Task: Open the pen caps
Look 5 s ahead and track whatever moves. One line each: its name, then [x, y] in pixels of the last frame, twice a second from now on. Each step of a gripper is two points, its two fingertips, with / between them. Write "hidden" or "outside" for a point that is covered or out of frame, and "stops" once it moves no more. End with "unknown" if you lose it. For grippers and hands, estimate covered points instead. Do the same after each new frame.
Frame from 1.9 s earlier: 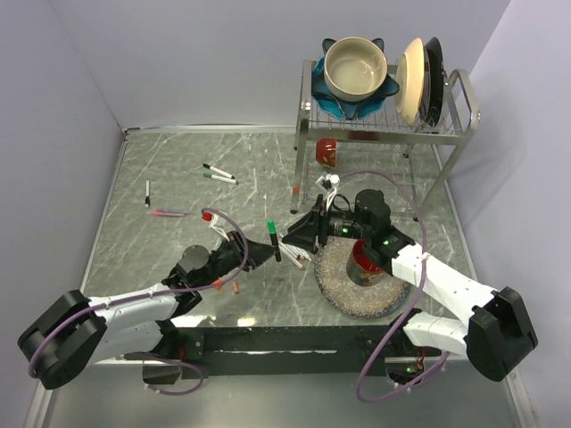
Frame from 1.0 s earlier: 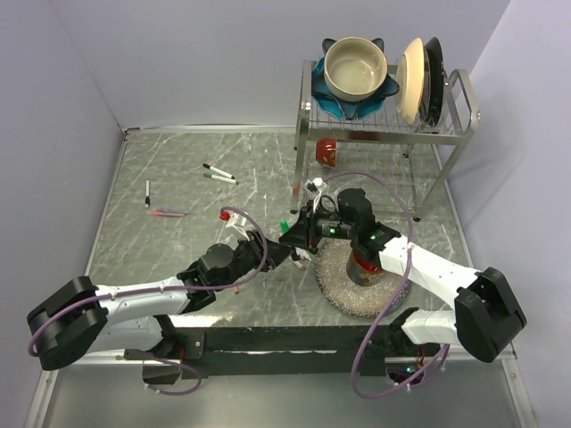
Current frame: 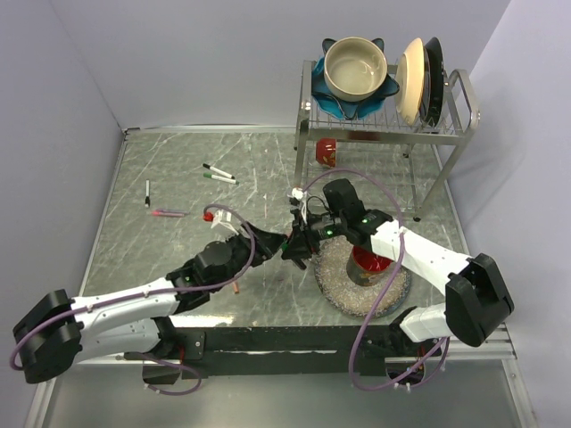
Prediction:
black highlighter with green tip: [293, 258] [293, 248] [291, 249] [289, 250] [285, 249] [282, 253] [267, 240] [275, 246] [282, 254] [281, 258] [282, 259]
green highlighter cap: [283, 246] hidden hidden [274, 241] [270, 239] [266, 244] [237, 220] [213, 229] [203, 262] [203, 270] [203, 275]
robot's left gripper: [275, 240]/[286, 235] [281, 239]/[289, 228] [280, 235]/[282, 232] [277, 234]/[278, 232] [268, 230]/[270, 227] [265, 234]/[266, 232] [251, 216]/[252, 215] [201, 197]/[202, 195] [202, 258]/[204, 256] [201, 266]/[202, 264] [200, 273]/[202, 268]
robot's right gripper: [281, 255]/[282, 251] [282, 245]/[285, 241] [281, 251]/[283, 246] [279, 251]/[281, 246] [279, 257]/[281, 249] [275, 268]/[278, 255] [268, 246]/[269, 241] [273, 255]/[276, 250] [283, 259]/[287, 254] [283, 263]/[286, 258] [284, 264]/[288, 257]

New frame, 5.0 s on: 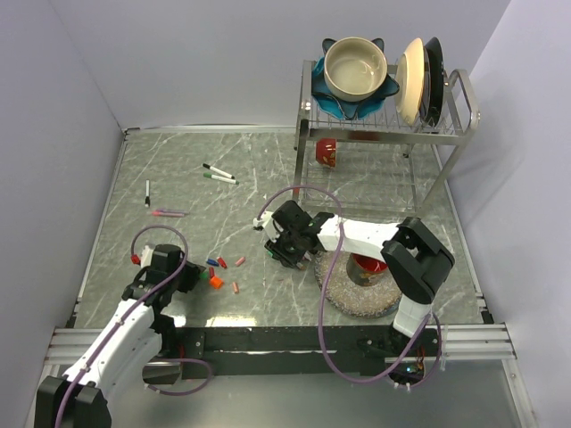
white marker with black tip: [147, 193] [147, 193] [147, 193] [147, 193] [147, 193] [147, 193] [147, 193] [140, 177] [248, 218] [284, 269] [293, 286]
black marker cap: [147, 202] [147, 202] [147, 202] [147, 202] [147, 202] [147, 202] [147, 202] [140, 186] [246, 232] [278, 282] [288, 302]
robot's left gripper: [200, 273]/[202, 268] [199, 275]/[203, 267] [179, 237]/[198, 214] [158, 217]/[172, 200] [138, 203]/[148, 197] [141, 200]/[148, 197] [145, 202]/[150, 200] [138, 187]/[139, 186] [247, 225]/[248, 224] [281, 280]/[282, 280] [293, 299]/[293, 300]
robot's right gripper: [284, 264]/[288, 257] [283, 265]/[288, 256] [280, 264]/[284, 254] [280, 260]/[283, 250] [281, 261]/[284, 250] [282, 262]/[284, 252] [282, 263]/[285, 253] [281, 262]/[283, 251] [290, 258]/[291, 240] [308, 292]/[297, 263] [304, 294]/[295, 277]

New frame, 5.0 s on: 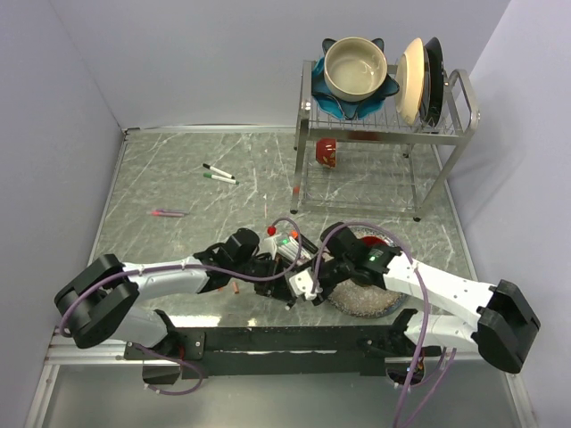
white marker with black tip: [294, 287] [288, 270] [288, 247] [287, 243] [287, 243] [281, 257] [286, 256] stops
black marker cap: [289, 303] [281, 279] [275, 243] [275, 235] [275, 234] [202, 211] [200, 233] [203, 251] [200, 259] stops
robot's left gripper: [293, 300]/[294, 300] [283, 274]/[295, 276] [259, 246]/[271, 241] [268, 242]/[276, 235] [276, 231]/[276, 231] [197, 202]/[198, 201] [199, 228]/[200, 226] [203, 251]/[204, 249] [204, 259]/[205, 257] [202, 269]/[206, 261] [194, 274]/[205, 256]
robot's right gripper: [303, 293]/[295, 279] [295, 285]/[295, 285] [286, 249]/[286, 249] [279, 247]/[279, 247] [278, 249]/[278, 248] [271, 259]/[271, 259] [283, 254]/[284, 254] [288, 248]/[289, 248] [289, 251]/[291, 249] stops

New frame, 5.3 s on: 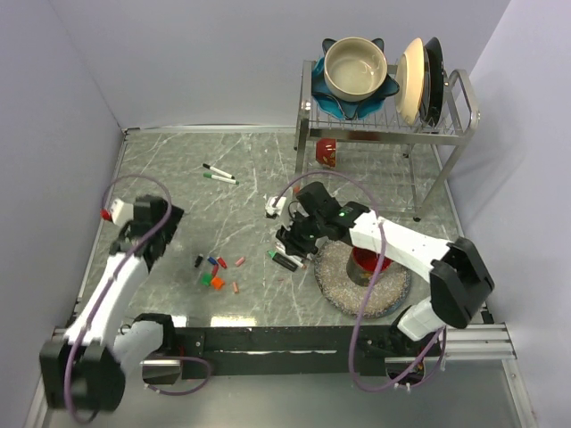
pink pen: hidden [168, 214] [168, 214] [168, 214] [168, 214] [166, 217] [166, 224] [176, 239] [215, 233] [259, 223] [270, 227]
robot's left gripper: [165, 238]/[178, 212] [159, 218]/[164, 211] [163, 220]/[168, 213] [164, 222]/[169, 215] [163, 219]/[170, 210] [164, 222]/[171, 215] [167, 228]/[167, 227] [176, 241]/[176, 240] [211, 227]/[211, 226] [262, 228]/[262, 227] [277, 229]/[278, 229]
robot's right gripper: [287, 253]/[291, 243] [288, 252]/[291, 242] [288, 252]/[291, 241] [288, 252]/[291, 241] [289, 252]/[291, 241] [289, 252]/[292, 242] [289, 252]/[292, 242] [291, 249]/[293, 239] [287, 255]/[289, 243] [274, 258]/[279, 246] [273, 245]/[276, 241]

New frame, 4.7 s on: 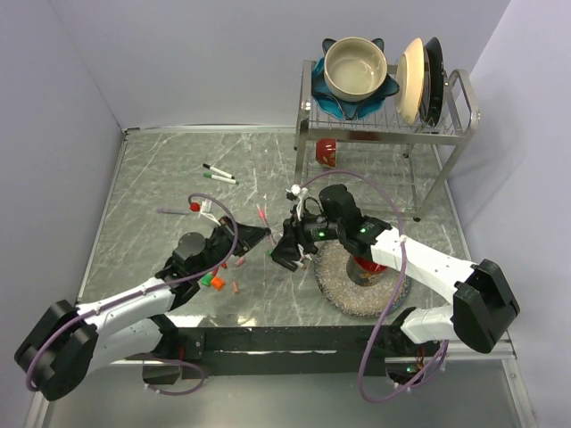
pink pen: [266, 225] [273, 228] [278, 234] [278, 235] [281, 239] [281, 242] [281, 244] [281, 247] [289, 245] [294, 244] [294, 248]
translucent pink pen cap: [260, 211] [265, 213] [267, 221] [268, 221] [269, 229] [247, 220] [219, 206] [192, 192] [193, 231] [194, 263] [193, 266]
robot's left gripper: [268, 229]/[268, 229] [278, 228]/[279, 227] [261, 215]/[268, 213] [260, 215]/[268, 211] [260, 222]/[269, 218] [270, 220]/[270, 220] [280, 227]/[281, 226] [189, 184]/[190, 183] [191, 242]/[192, 241] [188, 260]/[189, 258] [187, 264]/[189, 261]
robot's right gripper: [271, 253]/[278, 243] [276, 241]/[276, 241] [277, 248]/[278, 247] [280, 250]/[281, 249] [281, 254]/[282, 252] [282, 256]/[283, 255] [281, 257]/[282, 252] [278, 254]/[278, 253] [291, 247]/[292, 246] [295, 249]/[297, 247] [295, 251]/[298, 247]

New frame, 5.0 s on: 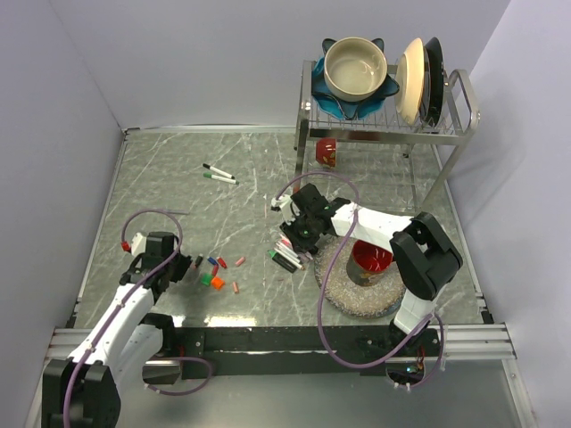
purple pen: [173, 211] [173, 211] [173, 211] [173, 211] [173, 207] [174, 195] [175, 195] [175, 199] [182, 196] [221, 205] [258, 225]
robot's left gripper: [187, 264]/[189, 260] [186, 268]/[191, 260] [177, 256]/[190, 237] [164, 221]/[173, 207] [164, 225]/[174, 214] [163, 217]/[174, 204] [168, 192]/[180, 175] [169, 197]/[178, 188] [183, 204]/[184, 203] [228, 205]/[229, 204] [263, 224]/[264, 224]
robot's right gripper: [295, 251]/[298, 247] [293, 249]/[297, 244] [292, 250]/[296, 244] [291, 247]/[294, 240] [291, 247]/[294, 240] [291, 247]/[294, 240] [292, 247]/[295, 240] [292, 248]/[295, 241] [291, 246]/[294, 239] [303, 233]/[310, 214] [285, 257]/[287, 241]

